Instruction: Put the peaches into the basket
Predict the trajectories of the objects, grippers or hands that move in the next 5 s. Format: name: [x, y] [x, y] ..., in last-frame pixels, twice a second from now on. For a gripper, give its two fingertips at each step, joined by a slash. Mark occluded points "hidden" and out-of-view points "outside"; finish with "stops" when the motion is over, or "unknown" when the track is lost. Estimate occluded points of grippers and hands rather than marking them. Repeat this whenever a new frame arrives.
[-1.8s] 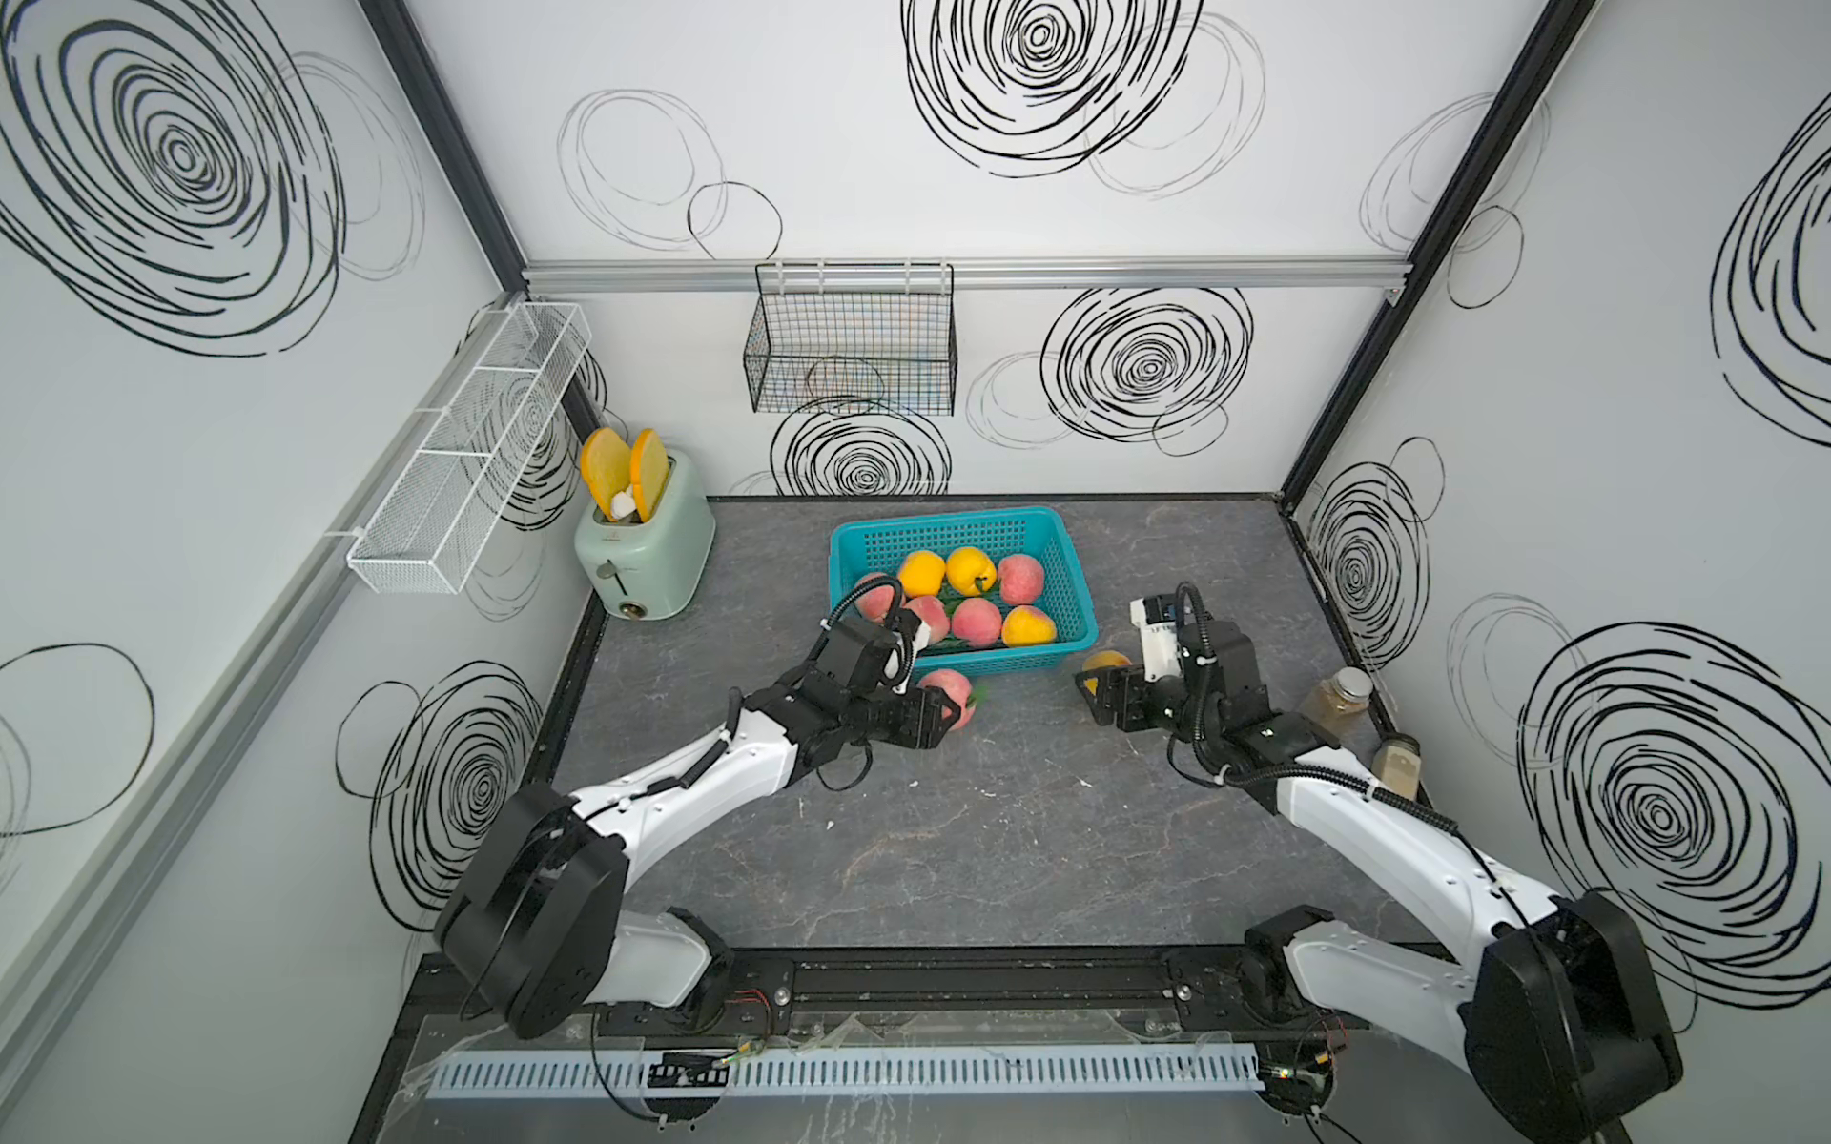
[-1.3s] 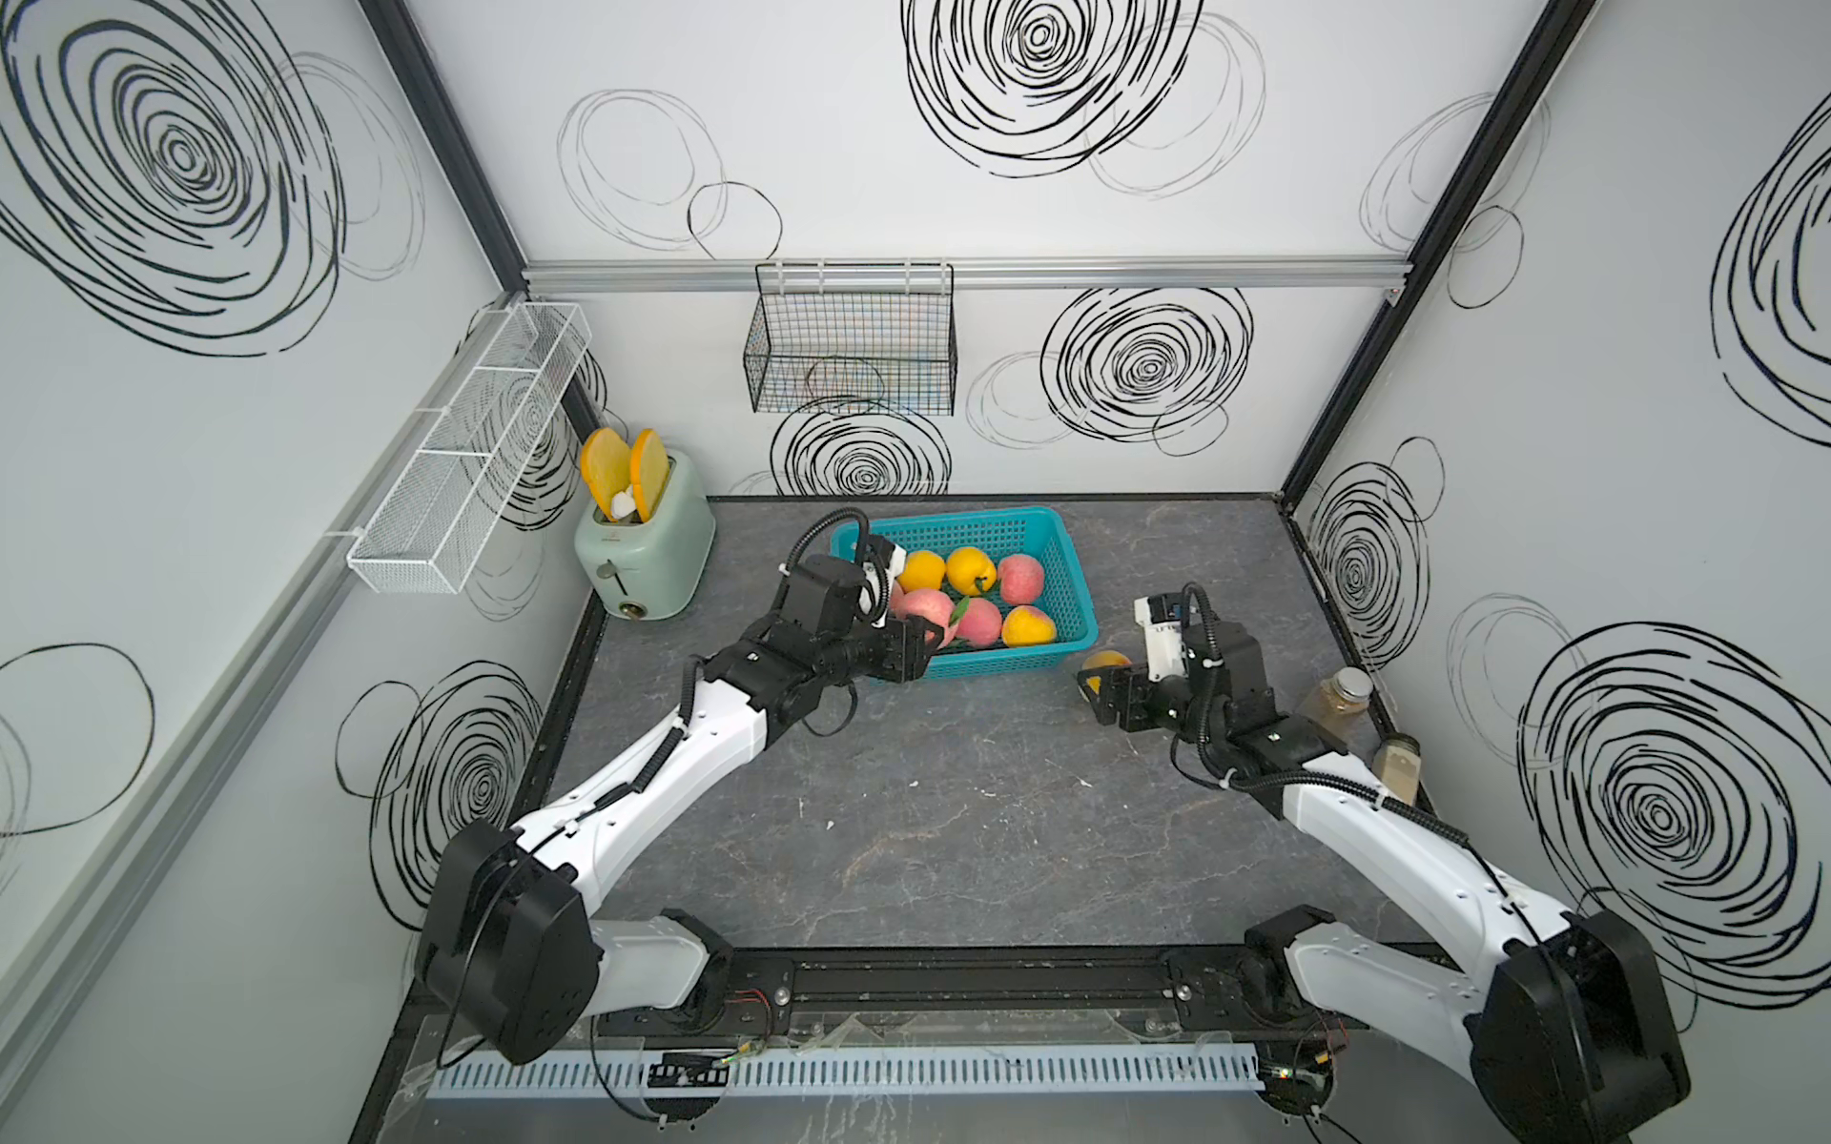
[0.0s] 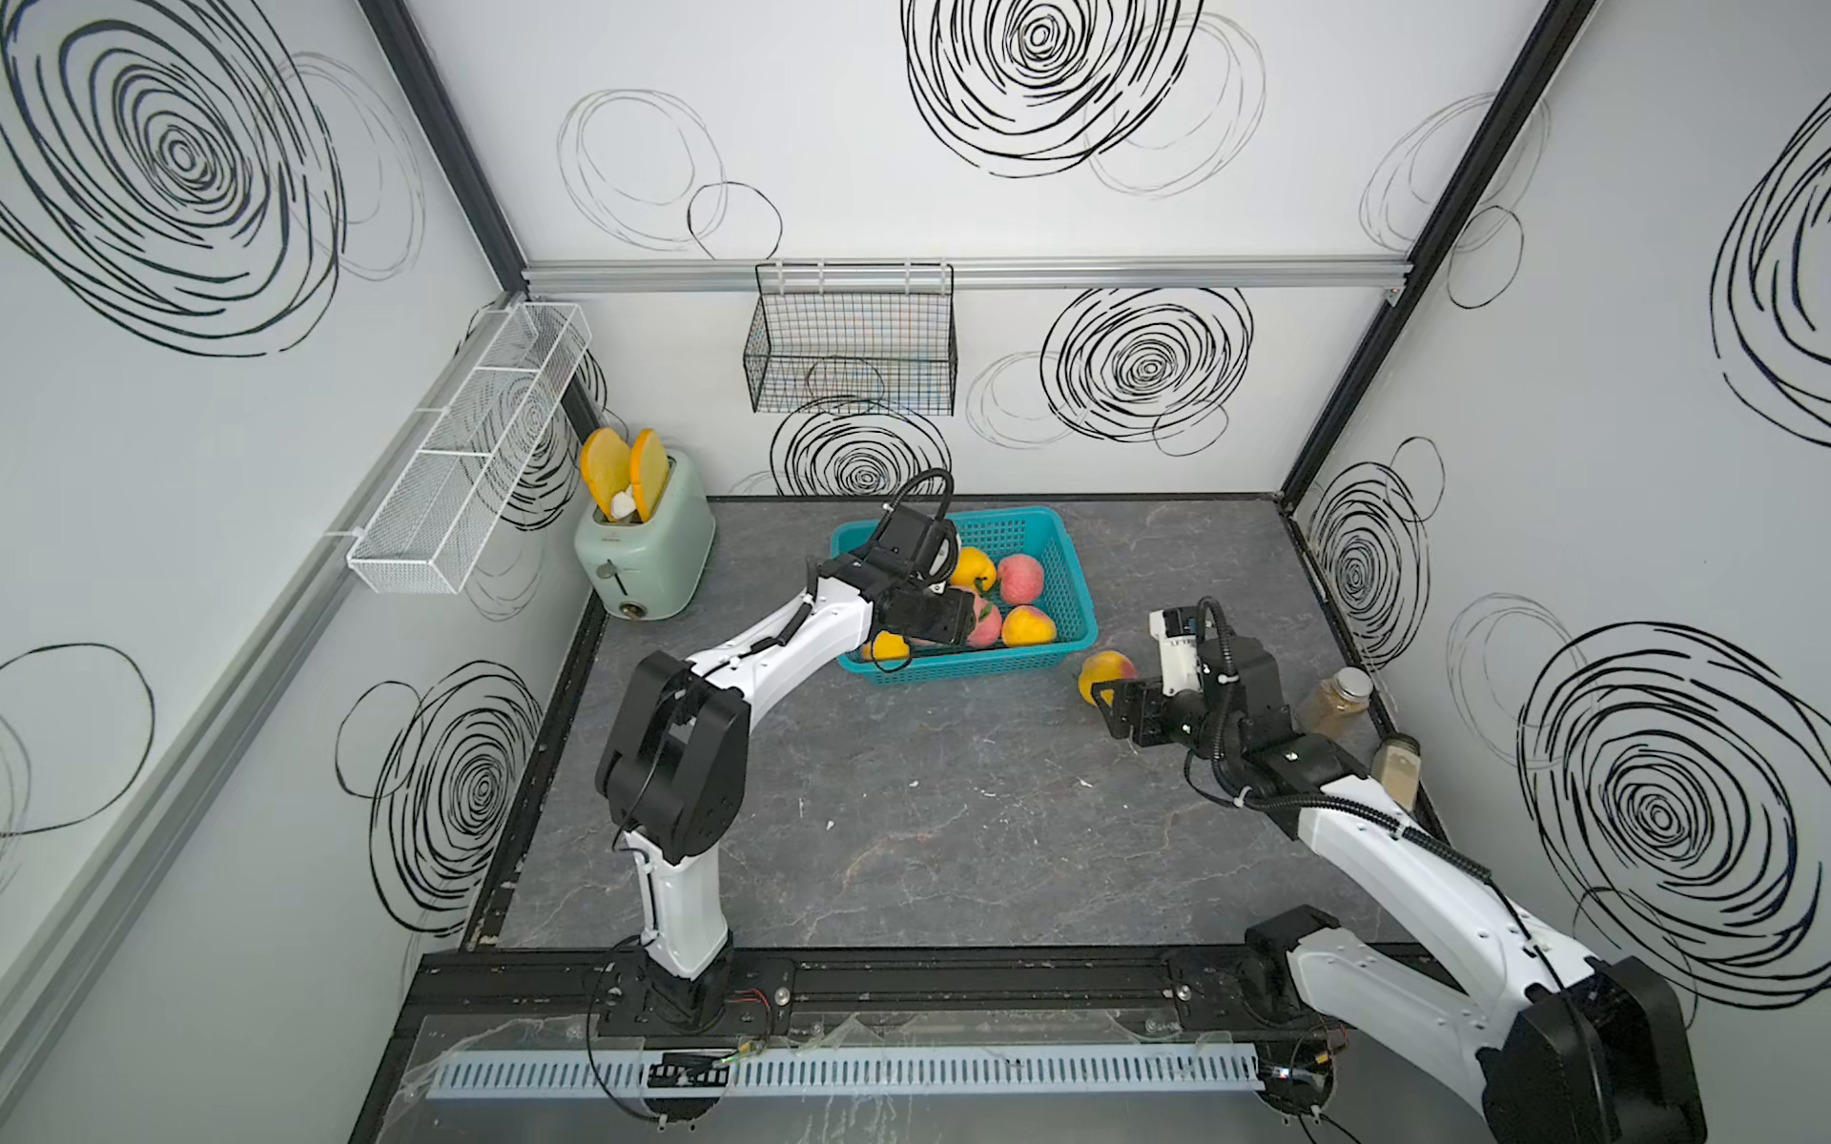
pink peach: [953, 615] hidden hidden [947, 655] stops
left gripper: [976, 621]/[970, 598] [976, 637]/[972, 612] [976, 643]/[973, 617] [980, 653]/[982, 627] [981, 657]/[987, 627] [974, 649]/[978, 616] [957, 645]/[960, 611] [883, 649]/[881, 617] [844, 656]/[839, 629] stops

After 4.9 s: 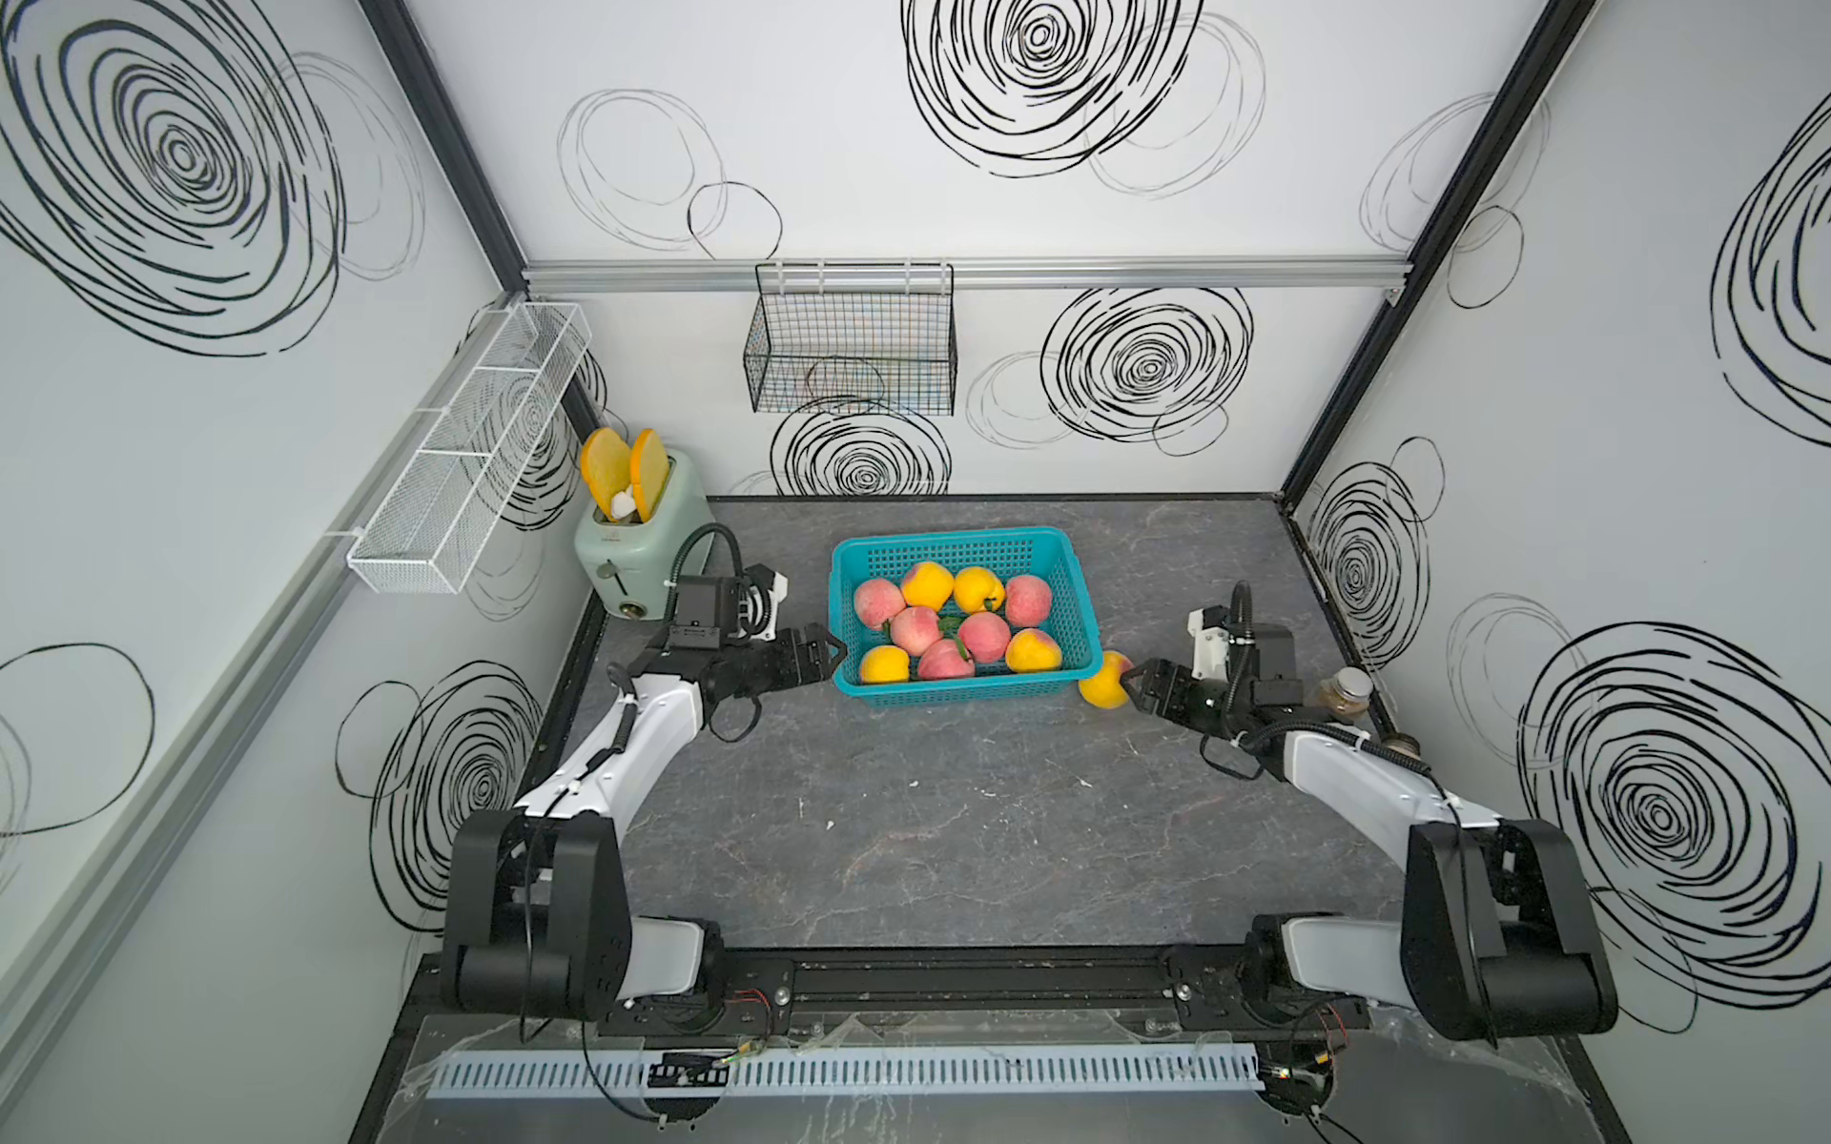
yellow peach with red blush: [1107, 681] [1107, 681] [1106, 681] [1105, 680] [1115, 673] [1131, 658] [1139, 634] [1128, 602] [1081, 579] [1016, 575] [974, 582]
right gripper: [1124, 695]/[1124, 672] [1115, 681]/[1120, 658] [1106, 675]/[1115, 652] [1103, 670]/[1114, 648] [1111, 662]/[1124, 643] [1126, 647]/[1141, 630] [1136, 625]/[1151, 608] [1121, 593]/[1138, 578] [1073, 573]/[1090, 556] [1006, 569]/[1023, 552] [960, 574]/[977, 557]

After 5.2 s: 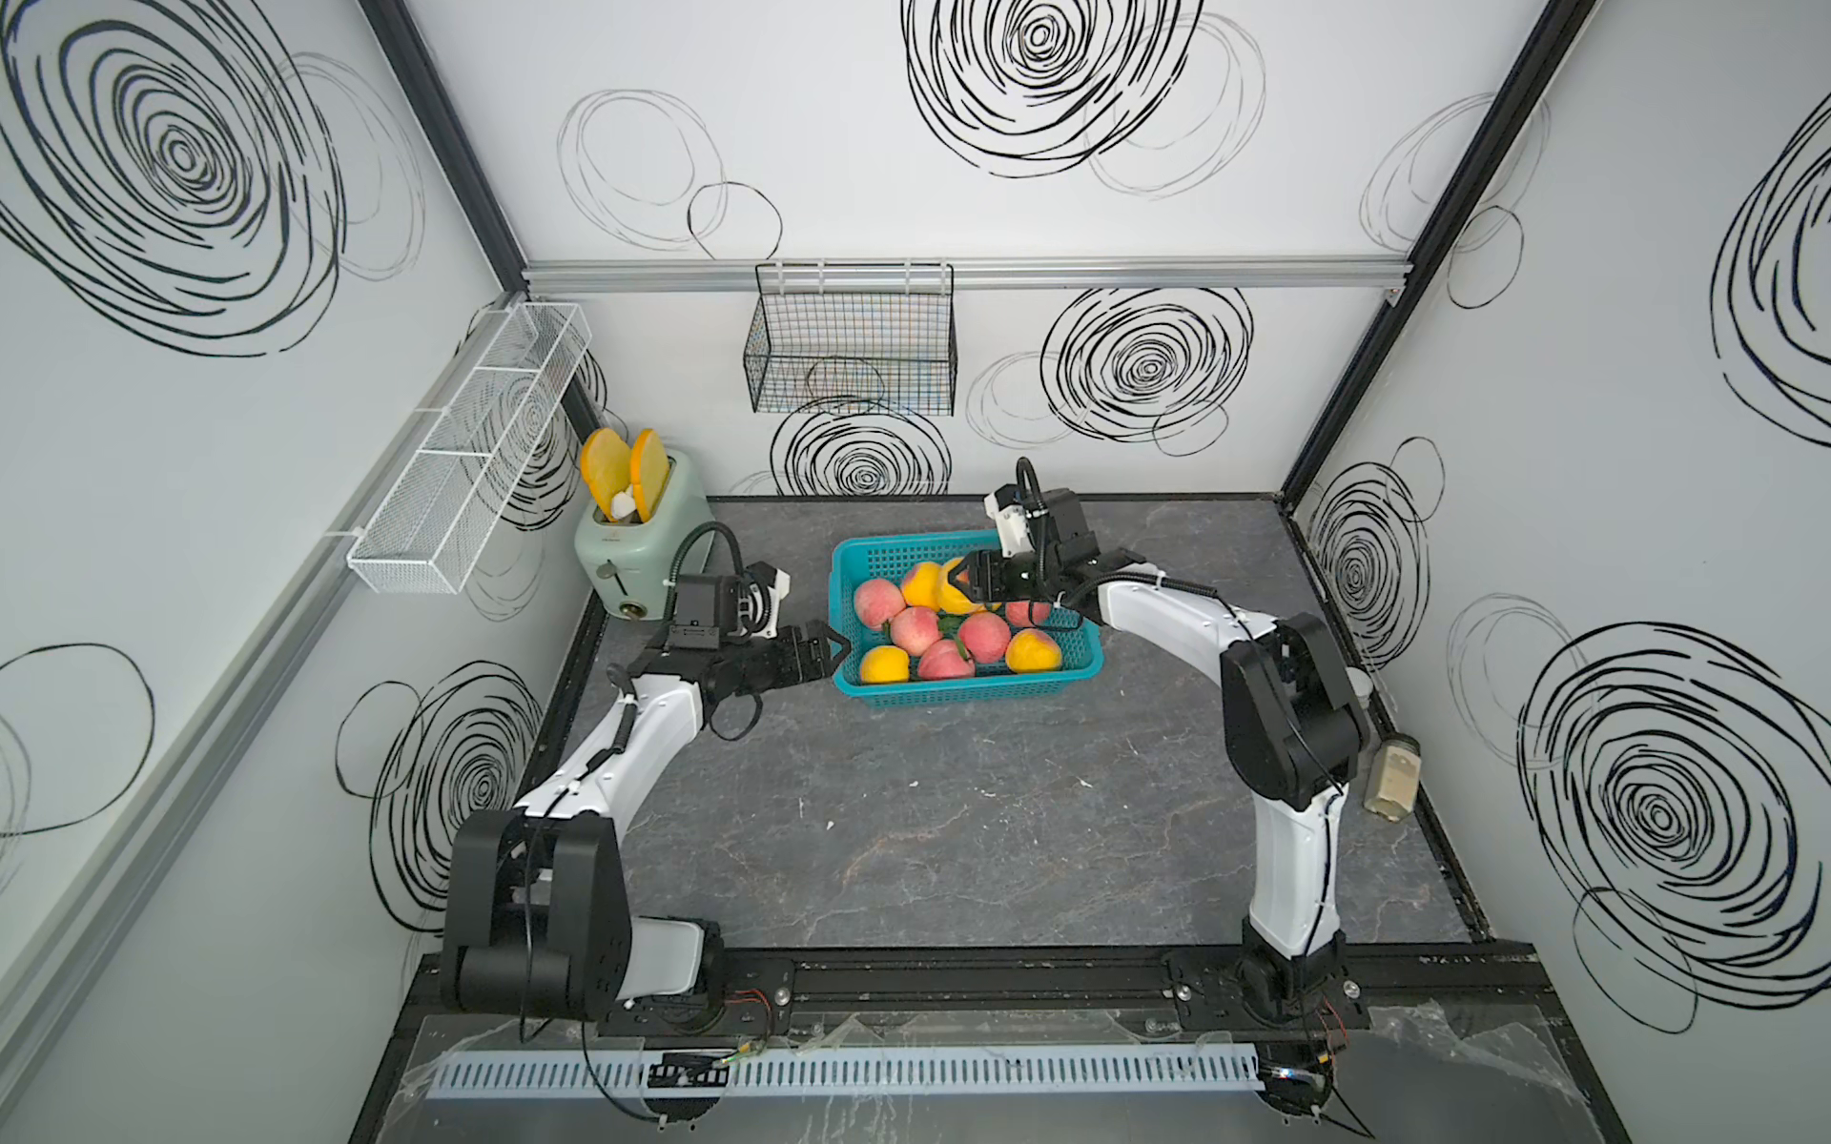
left gripper: [847, 661]/[838, 635] [847, 661]/[838, 635] [847, 661]/[838, 635] [847, 661]/[838, 635] [847, 661]/[838, 635] [831, 638]/[816, 618] [816, 614]/[794, 602] [786, 601]/[760, 598] [717, 661]/[655, 656] [745, 652]/[680, 647] [768, 649]/[702, 641]
right gripper: [947, 578]/[964, 561] [938, 589]/[955, 570] [933, 593]/[952, 572] [933, 594]/[951, 570] [933, 595]/[950, 569] [1048, 600]/[1063, 572] [1164, 606]/[1177, 576] [1243, 624]/[1260, 593] [1213, 682]/[1238, 643] [1187, 696]/[1203, 646] [1176, 699]/[1186, 646]

